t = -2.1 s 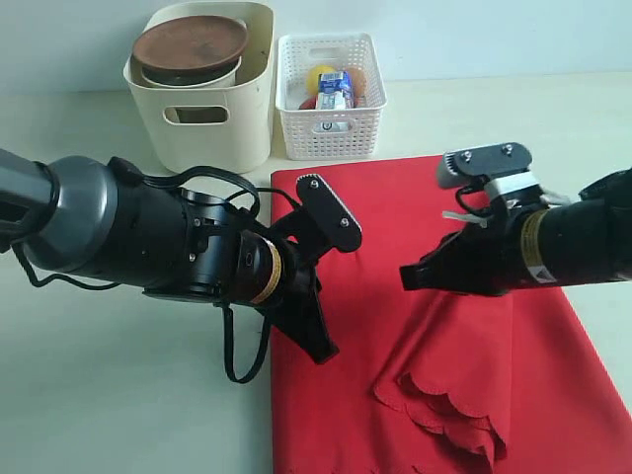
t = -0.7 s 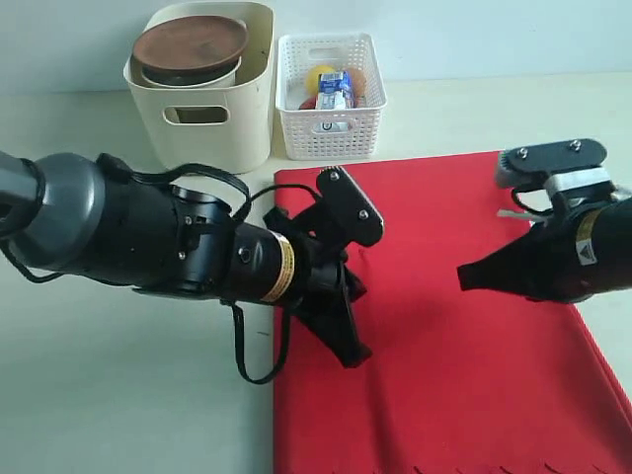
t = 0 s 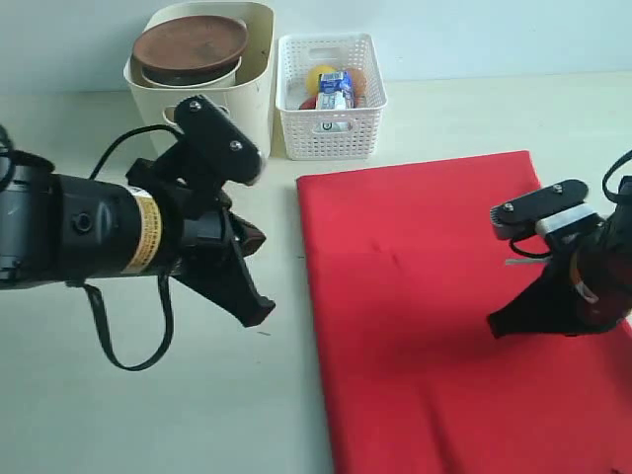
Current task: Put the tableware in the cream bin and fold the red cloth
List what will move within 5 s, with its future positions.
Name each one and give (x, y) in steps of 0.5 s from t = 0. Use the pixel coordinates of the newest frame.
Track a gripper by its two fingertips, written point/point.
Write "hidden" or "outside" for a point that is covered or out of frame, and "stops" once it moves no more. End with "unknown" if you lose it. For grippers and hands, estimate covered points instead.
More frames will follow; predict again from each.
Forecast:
red cloth: (468, 324) (494, 307) (519, 291) (526, 275) (521, 259) (517, 240) (514, 220) (511, 202) (507, 192) (504, 183) (500, 170)
robot's left gripper: (337, 209)/(340, 212) (300, 218)/(303, 221) (324, 220)/(327, 223) (308, 237)/(311, 239) (312, 236)/(314, 239) stops
robot's right gripper: (552, 321)/(552, 320) (505, 259)/(505, 259) (530, 271)/(531, 271) (550, 244)/(550, 244) (493, 252)/(493, 252) (465, 195)/(465, 194) (537, 181)/(537, 181) (514, 155)/(515, 155) (477, 130)/(478, 130) (476, 99)/(477, 99) (447, 136)/(447, 136)

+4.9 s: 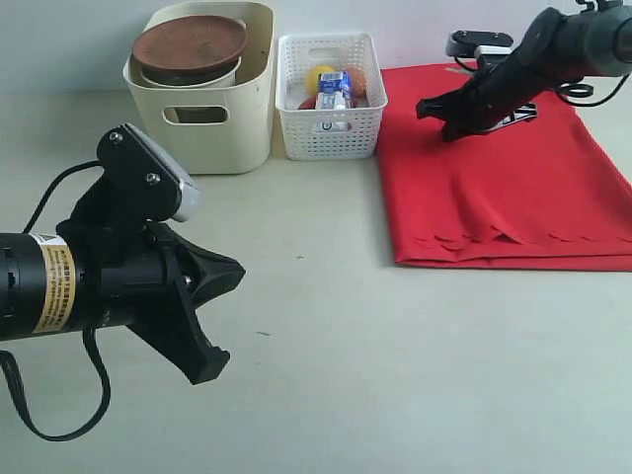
robot's left gripper: (315, 236)/(317, 239) (313, 228)/(315, 231) (259, 138)/(262, 141) (199, 207)/(201, 210) (192, 219)/(195, 223) (185, 211)/(187, 215) outside outside stops
robot's right gripper: (447, 136)/(447, 136) (474, 89)/(474, 89) (549, 68)/(549, 68) outside outside outside outside outside outside outside outside

